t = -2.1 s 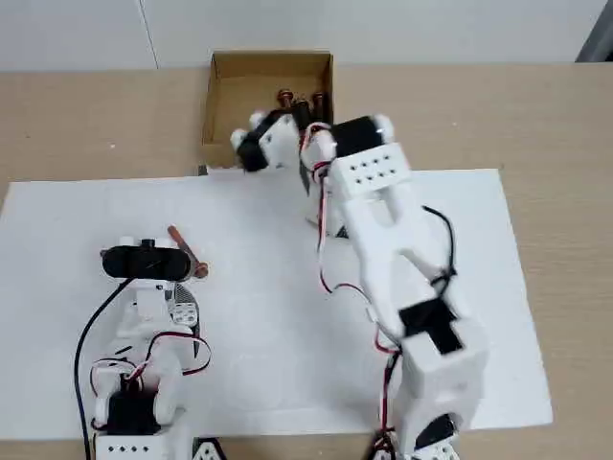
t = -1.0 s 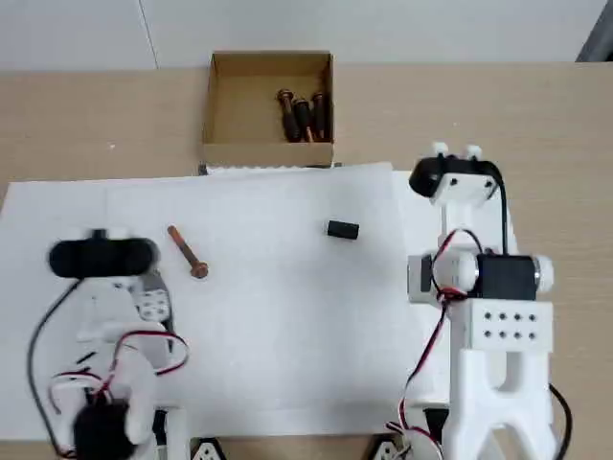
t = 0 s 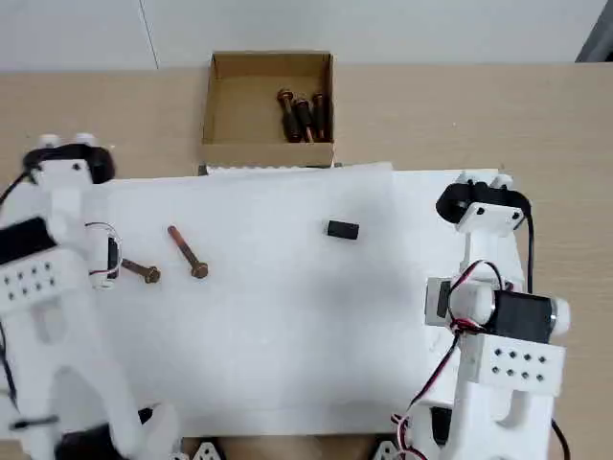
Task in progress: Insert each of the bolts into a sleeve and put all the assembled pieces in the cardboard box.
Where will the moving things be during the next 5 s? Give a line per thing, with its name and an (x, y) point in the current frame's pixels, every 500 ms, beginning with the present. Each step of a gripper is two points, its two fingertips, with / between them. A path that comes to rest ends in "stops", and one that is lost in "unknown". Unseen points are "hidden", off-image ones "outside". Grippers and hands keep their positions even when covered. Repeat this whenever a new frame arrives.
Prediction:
copper-coloured bolt: (132, 266) (132, 266) (132, 266) (132, 266) (132, 266) (140, 259) (141, 257) (151, 256) hidden hidden hidden
left gripper: (102, 253)/(113, 256) (103, 252)/(115, 267) (106, 250)/(120, 278) (116, 247)/(131, 283) (128, 250)/(139, 283) (143, 253)/(147, 267) (145, 250)/(149, 263) (156, 250)/(159, 261) (171, 216)/(177, 225) (177, 192)/(186, 197) (178, 188)/(189, 192)
right gripper: (443, 297)/(461, 299) (443, 295)/(461, 297) (444, 292)/(461, 294) (444, 288)/(462, 290) (444, 288)/(462, 290) (444, 288)/(462, 290) (444, 288)/(462, 290) (444, 289)/(461, 291) (449, 280)/(467, 282) (445, 269)/(463, 270) (431, 263)/(449, 262)

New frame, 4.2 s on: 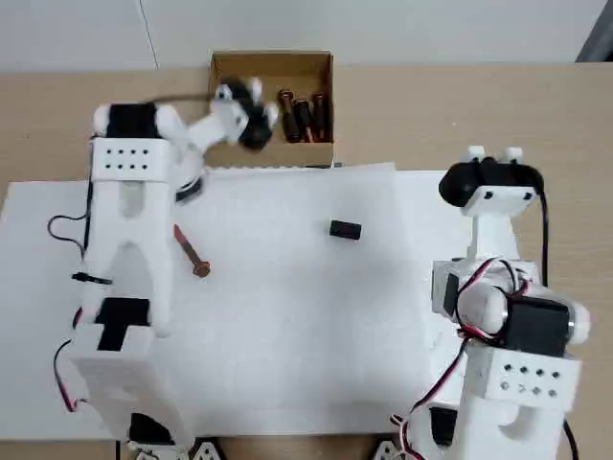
copper-coloured bolt: hidden hidden hidden (189, 190) (213, 222) (237, 253) (248, 261) (249, 258) (259, 267) (275, 287) (278, 288)
left gripper: (177, 194)/(184, 200) (178, 190)/(187, 195) (178, 187)/(191, 190) (182, 189)/(197, 191) (203, 216)/(217, 214) (224, 243)/(237, 238) (236, 250)/(250, 246) (239, 249)/(253, 244) (248, 257)/(263, 255) (262, 275)/(280, 278) (257, 270)/(292, 277)
right gripper: (453, 273)/(471, 275) (439, 267)/(457, 267) (426, 261)/(443, 259) (404, 259)/(421, 255) (353, 275)/(369, 267) (301, 290)/(316, 279) (285, 298)/(299, 287) (281, 302)/(295, 290) stops

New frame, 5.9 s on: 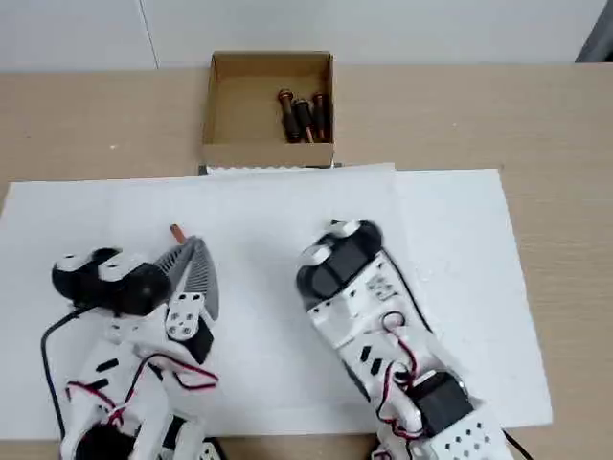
black sleeve: hidden hidden (386, 202) hidden hidden hidden hidden hidden (311, 111) stops
left gripper: (191, 238)/(199, 239) (175, 252)/(183, 252) stops
right gripper: (310, 277)/(326, 267) (376, 253)/(394, 248) (374, 201)/(393, 196) (335, 146)/(351, 140) (301, 103)/(315, 95) (293, 107)/(308, 98) (299, 112)/(317, 102) (310, 141)/(332, 130) (330, 200)/(351, 185) (343, 239)/(360, 217) (341, 240)/(352, 221)

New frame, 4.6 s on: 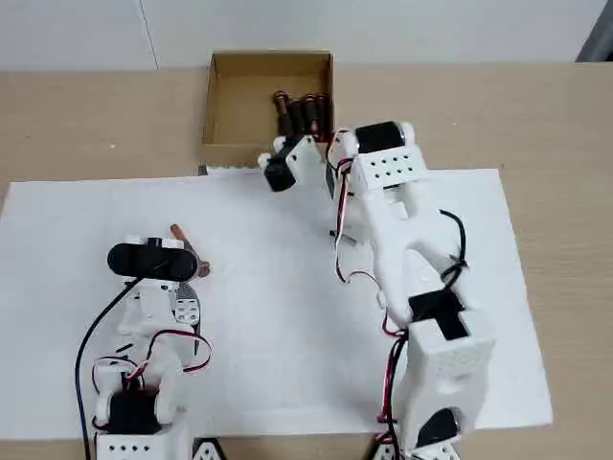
black sleeve: (346, 230) hidden hidden hidden hidden (398, 277) (422, 282) (436, 285) stops
left gripper: (176, 257)/(183, 257) (176, 257)/(183, 257) (176, 257)/(183, 257) (174, 258)/(181, 258) (172, 258)/(179, 258) (166, 257)/(173, 257) (155, 251)/(164, 251) (153, 246)/(163, 246) (165, 241)/(176, 241) (177, 236)/(188, 236) (177, 232)/(195, 230)
right gripper: (344, 243)/(360, 221) (340, 240)/(350, 221) (340, 239)/(348, 222) (355, 254)/(367, 242) (371, 270)/(386, 262) (390, 282)/(407, 277) (413, 287)/(432, 284) (426, 290)/(446, 288) stops

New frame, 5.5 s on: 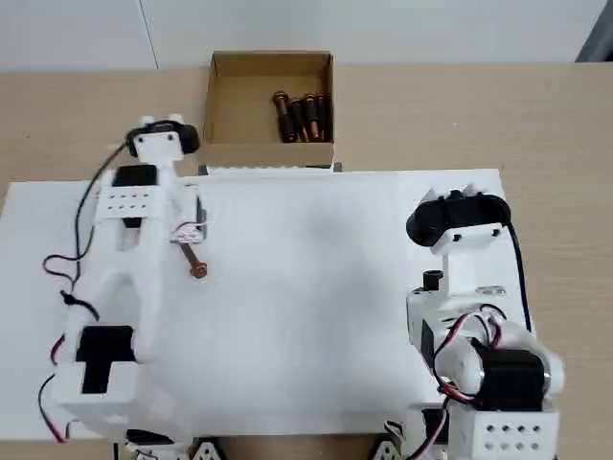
copper-coloured bolt: (189, 252) (190, 253) (191, 253) (189, 249) (182, 230) (176, 228) (175, 235) (175, 243) (175, 251) stops
black sleeve: (433, 283) (429, 283) (426, 283) (423, 283) (423, 283) (421, 285) (420, 285) (420, 283) (420, 282) (420, 277) (423, 277)
left gripper: (175, 227)/(201, 224) (178, 239)/(204, 236) (180, 251)/(207, 247) (181, 256)/(207, 251) (179, 242)/(195, 235) (179, 237)/(184, 226) (176, 239)/(185, 223) (170, 242)/(191, 220) (165, 245)/(197, 218) (161, 242)/(203, 238) (161, 234)/(197, 254)
right gripper: (423, 289)/(443, 287) (420, 289)/(439, 287) (416, 289)/(436, 287) (414, 289)/(433, 287) (414, 289)/(433, 287) (412, 291)/(431, 289) (411, 291)/(430, 289) (411, 290)/(430, 288) (411, 289)/(430, 287) (410, 284)/(430, 282) (413, 285)/(432, 282)

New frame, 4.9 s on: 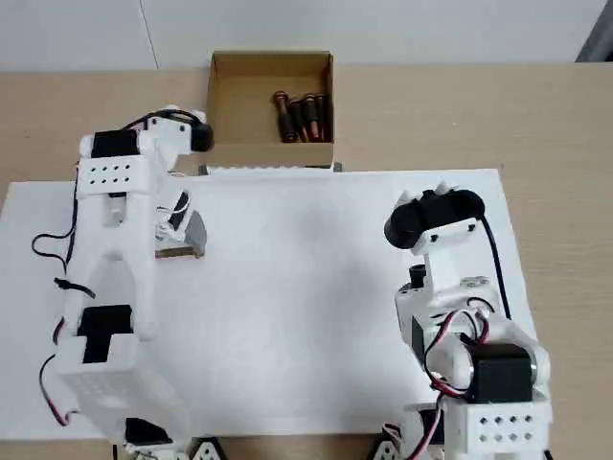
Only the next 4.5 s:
copper-coloured bolt: (175, 252) (175, 252) (175, 250) (174, 240) (173, 233) hidden hidden (180, 19) (164, 57) (151, 135)
black sleeve: (419, 277) (434, 278) (434, 278) (434, 278) (437, 278) (442, 277) hidden hidden hidden hidden
left gripper: (160, 238)/(201, 255) (166, 222)/(185, 251) (176, 229)/(189, 259) (178, 228)/(185, 245) (180, 226)/(184, 237) (182, 183)/(189, 193) (178, 91)/(190, 95) (172, 17)/(188, 17) (156, 52)/(174, 53) (141, 131)/(161, 131)
right gripper: (409, 285)/(428, 282) (424, 285)/(443, 283) (424, 285)/(443, 283) (424, 285)/(443, 283) (428, 285)/(447, 283) (432, 283)/(452, 282) (432, 291)/(452, 288) (430, 298)/(450, 295) (427, 287)/(446, 284) (414, 273)/(432, 268)

